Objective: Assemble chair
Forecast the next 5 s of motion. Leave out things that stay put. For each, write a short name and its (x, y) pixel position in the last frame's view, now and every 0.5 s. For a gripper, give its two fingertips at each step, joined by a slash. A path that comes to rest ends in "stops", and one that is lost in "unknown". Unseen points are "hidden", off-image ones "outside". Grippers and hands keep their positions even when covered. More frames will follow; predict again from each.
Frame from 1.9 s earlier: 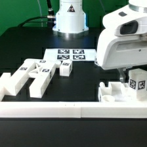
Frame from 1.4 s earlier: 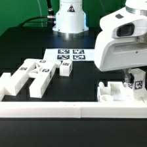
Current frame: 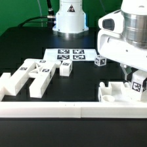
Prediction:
gripper: (132, 82)/(144, 86) (133, 81)/(142, 87) (132, 79)/(144, 90) (128, 78)/outside (127, 79)/outside (128, 83)/outside (134, 84)/outside (134, 84)/(146, 83) (133, 82)/(146, 85) (135, 81)/(145, 86) (130, 78)/outside

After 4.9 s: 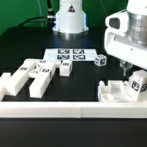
gripper: (131, 78)/outside (127, 80)/outside (132, 82)/outside (132, 86)/outside (137, 84)/(146, 81) (135, 83)/(146, 81) (133, 82)/(146, 84) (132, 81)/(144, 85) (131, 80)/(144, 87) (125, 79)/outside (125, 82)/outside

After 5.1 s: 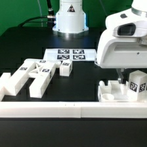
gripper: (125, 83)/outside (127, 86)/outside (132, 85)/(143, 82) (131, 83)/(144, 84) (132, 82)/(144, 86) (134, 81)/(143, 87) (129, 79)/outside (127, 81)/outside (127, 85)/outside (127, 87)/outside (132, 85)/(143, 83)

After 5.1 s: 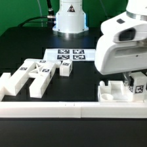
white chair leg: (137, 87) (138, 87) (138, 87) (138, 87) (138, 88) (138, 88) (138, 88) (138, 87) (137, 87) (138, 87) (130, 87)
white chair seat: (120, 94) (120, 94) (121, 93) (121, 94) (120, 95) (120, 95) (120, 94) (120, 94) (120, 93) (120, 93) (113, 91)
gripper: (131, 85)/(142, 83) (129, 83)/(142, 85) (133, 82)/(145, 86) (132, 81)/(145, 87) (127, 81)/outside (127, 84)/outside (131, 87)/outside (134, 88)/outside (134, 87)/(144, 84) (132, 86)/(145, 86) (125, 85)/(138, 88)

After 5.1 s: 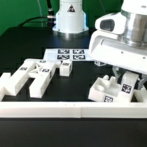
white chair leg: (127, 87) (130, 87) stops
white chair seat: (111, 91) (115, 92) stops
gripper: (123, 84)/(136, 88) (116, 80)/(142, 87) (111, 67)/(138, 74) (112, 65)/(139, 71) (84, 53)/(109, 56) (79, 55)/(104, 58) (59, 62)/(82, 63) (58, 59)/(80, 61) (52, 57)/(74, 59) (50, 60)/(71, 58) (50, 61)/(71, 60)

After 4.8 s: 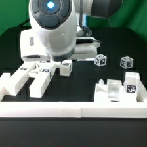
white chair leg: (66, 68) (66, 68) (66, 68) (66, 68) hidden hidden hidden hidden hidden hidden (68, 62)
gripper: (50, 61)/(71, 60) (51, 61)/(72, 60) (52, 62)/(73, 61) (52, 62)/(73, 63) (55, 65)/(76, 66) (59, 68)/(79, 69) (57, 69)/(77, 70) (61, 70)/(73, 71) (63, 69)/(72, 70) (63, 61)/(73, 62) (62, 65)/(72, 66)

